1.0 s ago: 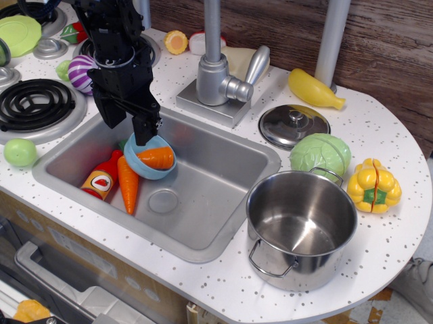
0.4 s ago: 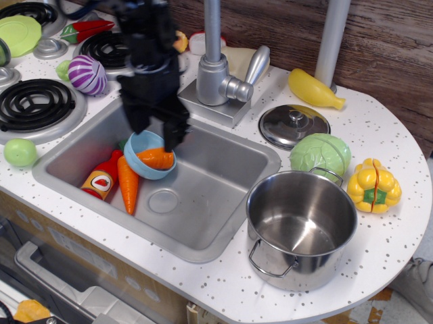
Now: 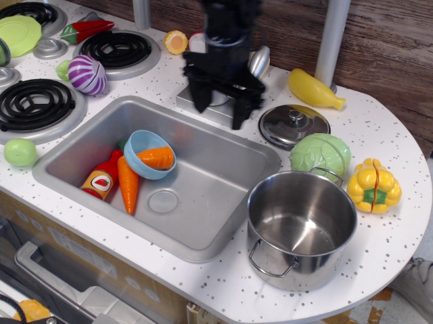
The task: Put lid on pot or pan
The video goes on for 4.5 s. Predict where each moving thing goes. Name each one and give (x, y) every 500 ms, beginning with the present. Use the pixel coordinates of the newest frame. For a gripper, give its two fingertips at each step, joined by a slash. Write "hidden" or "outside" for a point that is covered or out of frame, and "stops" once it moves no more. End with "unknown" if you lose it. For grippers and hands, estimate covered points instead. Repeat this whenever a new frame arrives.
steel pot lid: (294, 126) (294, 126) (294, 126) (294, 126) (291, 126) (301, 104) (307, 80) (301, 125) (300, 200) (303, 208)
black robot gripper: (201, 112)/(236, 129) (245, 105)/(282, 122) (261, 105)/(297, 121) (267, 110)/(301, 125) (276, 117)/(298, 127) (294, 96)/(309, 102) (301, 69)/(317, 76) (294, 114)/(312, 120) (292, 190)/(313, 195) (296, 202)/(315, 208)

